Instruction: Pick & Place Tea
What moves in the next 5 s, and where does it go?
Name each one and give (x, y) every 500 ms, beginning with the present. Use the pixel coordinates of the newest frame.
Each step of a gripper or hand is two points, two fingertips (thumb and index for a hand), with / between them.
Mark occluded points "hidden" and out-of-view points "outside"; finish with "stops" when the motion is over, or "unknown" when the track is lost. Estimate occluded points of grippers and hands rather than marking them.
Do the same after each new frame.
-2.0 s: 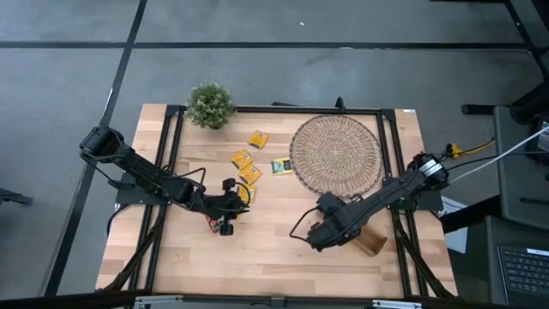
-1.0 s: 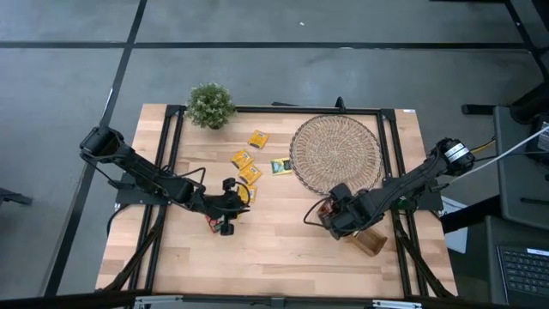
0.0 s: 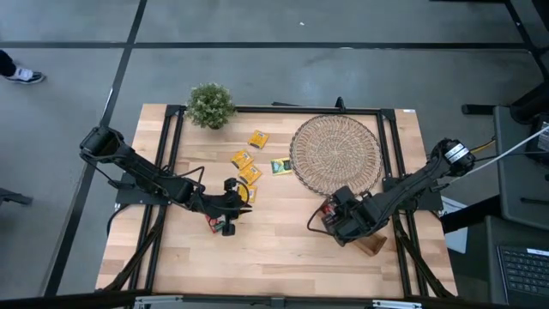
red tea packet: (215, 221) (215, 221) (215, 221) (215, 221) (215, 221) (219, 221) hidden (228, 222) (234, 222) (239, 223) (242, 224)
yellow tea packet: (236, 210) (236, 210) (236, 210) (236, 210) (236, 210) (239, 212) (244, 213) (250, 213) (258, 214) (261, 213) (261, 211)
robot's left gripper: (252, 208)/(252, 211) (253, 206)/(253, 209) (253, 206)/(253, 208) (246, 200)/(246, 203) (229, 208)/(229, 210) (228, 212)/(228, 212) (235, 215)/(235, 215) (243, 215)/(243, 215) (249, 217)/(249, 217) (252, 217)/(252, 218) (255, 214)/(255, 214)
robot's right gripper: (337, 208)/(338, 208) (336, 209)/(342, 206) (316, 199)/(323, 195) (283, 202)/(288, 197) (273, 210)/(277, 206) (270, 210)/(274, 206) (268, 203)/(271, 200) (269, 202)/(271, 199) (269, 208)/(271, 205) stops

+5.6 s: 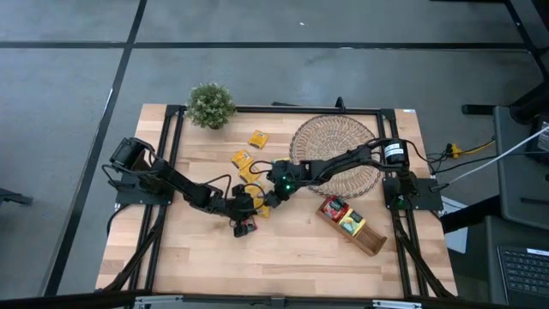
yellow tea packet: (261, 208) (257, 207) (254, 205) (250, 204) (249, 206) hidden (238, 213) stops
robot's left gripper: (256, 214)/(256, 214) (251, 210)/(252, 213) (250, 203)/(250, 210) (249, 207)/(249, 213) (250, 208)/(249, 208) (242, 212)/(242, 212) (237, 208)/(237, 208) (233, 210)/(233, 210) stops
robot's right gripper: (265, 205)/(267, 203) (266, 205)/(266, 205) (259, 210)/(259, 210) (258, 203)/(258, 203) (259, 208)/(259, 207) (259, 221)/(261, 216) (249, 221)/(251, 216) (246, 223)/(247, 219) (244, 222)/(245, 219) (244, 221)/(244, 218) (241, 216)/(244, 212)

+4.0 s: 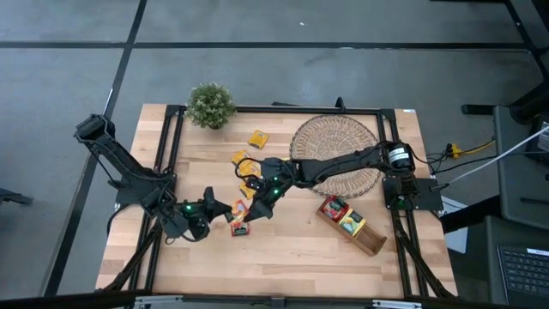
yellow tea packet: (236, 212) (236, 214) (235, 215) (236, 213) (239, 216) (248, 205) (250, 190) (249, 183) (249, 181) (250, 185) (252, 189)
robot's left gripper: (232, 208)/(232, 209) (230, 208)/(230, 209) (231, 211)/(231, 211) (233, 208)/(233, 208) (233, 203)/(232, 207) (228, 191)/(229, 200) (236, 185)/(238, 194) (240, 177)/(242, 186) (243, 178)/(244, 183) (238, 184)/(238, 184) (239, 191)/(239, 191)
robot's right gripper: (244, 222)/(245, 219) (244, 221)/(244, 218) (241, 216)/(244, 212) (242, 215)/(243, 214) (246, 217)/(246, 216) (254, 210)/(254, 209) (257, 193)/(257, 192) (253, 185)/(253, 184) (251, 181)/(251, 179) (258, 188)/(261, 183) (253, 196)/(255, 187)

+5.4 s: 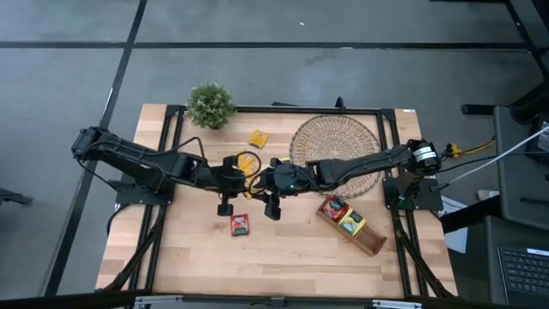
yellow tea packet: (254, 191) (256, 190) (258, 192) (287, 200) (290, 195) (279, 188) (265, 180) (256, 176) (256, 177) (258, 179) (259, 181)
human hand: outside outside (494, 36)/(495, 42) (502, 78)/(507, 85) (456, 59)/(461, 64) (433, 35)/(441, 39) (457, 22)/(465, 24) (477, 16)/(484, 16) (486, 17)/(493, 19) outside outside
robot's left gripper: (247, 190)/(247, 190) (251, 192)/(251, 192) (250, 195)/(250, 196) (245, 192)/(245, 195) (262, 192)/(261, 196) (253, 177)/(252, 181) (253, 176)/(252, 180) (253, 173)/(252, 178) (253, 175)/(253, 176) (254, 181)/(254, 181) (254, 181)/(254, 181)
robot's right gripper: (252, 197)/(254, 188) (251, 193)/(251, 191) (256, 193)/(256, 193) (284, 200)/(284, 200) (289, 192)/(289, 192) (277, 184)/(277, 184) (261, 176)/(261, 176) (259, 176)/(259, 176) (259, 175)/(259, 174) (264, 183)/(266, 176) (263, 183)/(266, 175)

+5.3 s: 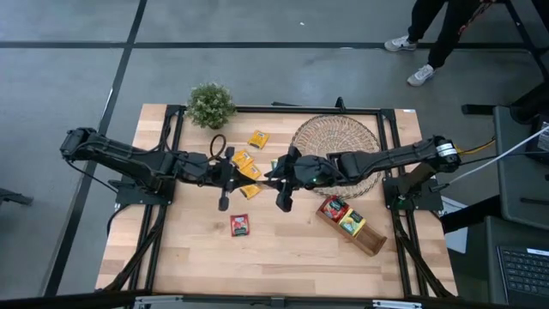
yellow tea packet: (260, 182) (266, 187) (285, 213) hidden (363, 233) (365, 232) (369, 234) hidden hidden (371, 235) (371, 235)
robot's left gripper: (255, 182)/(255, 182) (255, 182)/(255, 182) (254, 181)/(254, 186) (253, 183)/(253, 188) (253, 183)/(252, 189) (253, 183)/(253, 188) (254, 182)/(254, 188) (254, 182)/(254, 187) (252, 185)/(251, 190) (233, 205)/(232, 209) (231, 212)/(230, 213)
robot's right gripper: (263, 182)/(265, 176) (263, 182)/(263, 182) (279, 211)/(279, 211) (316, 229)/(316, 229) (351, 232)/(351, 232) (372, 232)/(372, 232) (371, 223)/(372, 222) (370, 225)/(376, 223) (326, 220)/(332, 216) (284, 218)/(289, 212) (269, 226)/(270, 225)

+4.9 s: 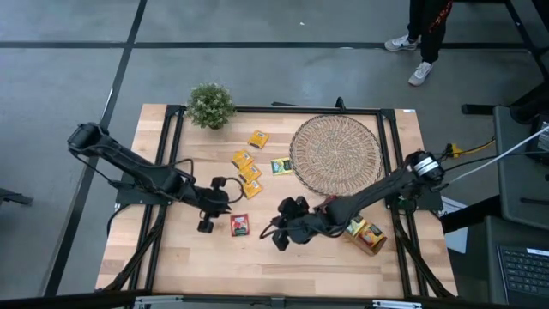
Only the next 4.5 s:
red tea packet: (240, 225) (240, 225) (246, 224) (250, 222) (251, 221) (250, 222) (248, 223) (244, 221) (241, 218) (238, 215)
robot's left gripper: (231, 210)/(230, 213) (232, 217)/(232, 217) (236, 219)/(236, 219) (240, 216)/(240, 216) (242, 215)/(242, 215) (243, 215)/(243, 215) (244, 212)/(244, 215) (242, 208)/(240, 217) (242, 208)/(240, 217) (241, 212)/(241, 213)
robot's right gripper: (271, 223)/(273, 221) (264, 234)/(267, 230) (262, 234)/(267, 227) (262, 230)/(267, 225) (255, 224)/(260, 220) (257, 221)/(258, 220) (258, 223)/(258, 223) (250, 222)/(250, 222) (246, 219)/(246, 218) (246, 219)/(246, 218)

